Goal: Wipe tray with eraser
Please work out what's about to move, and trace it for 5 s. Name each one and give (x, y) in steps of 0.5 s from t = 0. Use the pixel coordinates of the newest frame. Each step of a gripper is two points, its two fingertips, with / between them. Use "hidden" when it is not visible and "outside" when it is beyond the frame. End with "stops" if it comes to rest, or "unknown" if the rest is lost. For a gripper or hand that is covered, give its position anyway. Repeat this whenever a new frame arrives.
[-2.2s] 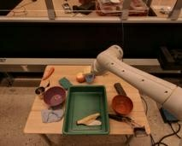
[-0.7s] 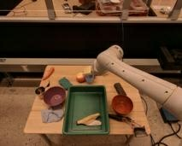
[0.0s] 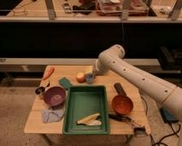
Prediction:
black eraser: (120, 90) (120, 90) (120, 90) (120, 90) (121, 89) (120, 83) (112, 78) (96, 84) (85, 93) (85, 95) (85, 103)
robot's right gripper: (103, 74)/(85, 74) (116, 76)/(99, 77) (126, 83)/(111, 86) (129, 87)/(114, 90) (123, 89)/(117, 90) (121, 83)/(120, 83) (110, 75)/(110, 75) (95, 80)/(94, 80) (83, 93)/(82, 93) (83, 93)/(82, 94) (81, 102)/(80, 102)

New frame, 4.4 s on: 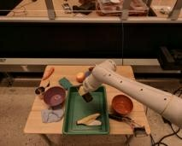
black eraser: (85, 94) (85, 101) (84, 106) (82, 105) (79, 103) (79, 102) (88, 105) (96, 108) (93, 106) (86, 106) (78, 107)
banana peel: (90, 120) (90, 120) (90, 120) (90, 120) (90, 120) (90, 120) (91, 121) stops
robot's right gripper: (83, 93)/(82, 93) (81, 99)/(80, 100) (82, 105)/(81, 105) (88, 102)/(87, 102) (83, 98)/(82, 98) (75, 101)/(74, 102) (81, 108)/(80, 109) (93, 105)/(92, 106) (90, 100)/(89, 100) (75, 99)/(75, 100) (75, 105)/(74, 105)

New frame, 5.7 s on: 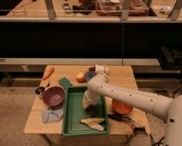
black eraser: (90, 109) (87, 102) (83, 102) (84, 106) (89, 110) (89, 104) (83, 102) (79, 105) (88, 110) (92, 101) (86, 102)
robot's right gripper: (86, 106)/(85, 107) (86, 98)/(85, 99) (79, 98)/(79, 98) (78, 107)/(77, 108) (86, 108)/(85, 109) (87, 101)/(86, 101) (79, 98)/(78, 98) (76, 103)/(75, 103) (86, 109)/(85, 110) (89, 98)/(88, 99) (80, 97)/(79, 97)

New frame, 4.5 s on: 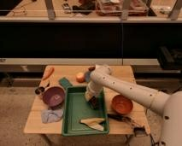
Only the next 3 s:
black eraser: (92, 101) (86, 102) (82, 104) (84, 109) (90, 108) (93, 101) (84, 98)
robot's right gripper: (89, 98)/(88, 99) (80, 97)/(79, 97) (78, 102)/(77, 103) (82, 106)/(81, 107) (87, 105)/(86, 106) (90, 98)/(89, 99) (81, 95)/(80, 95)

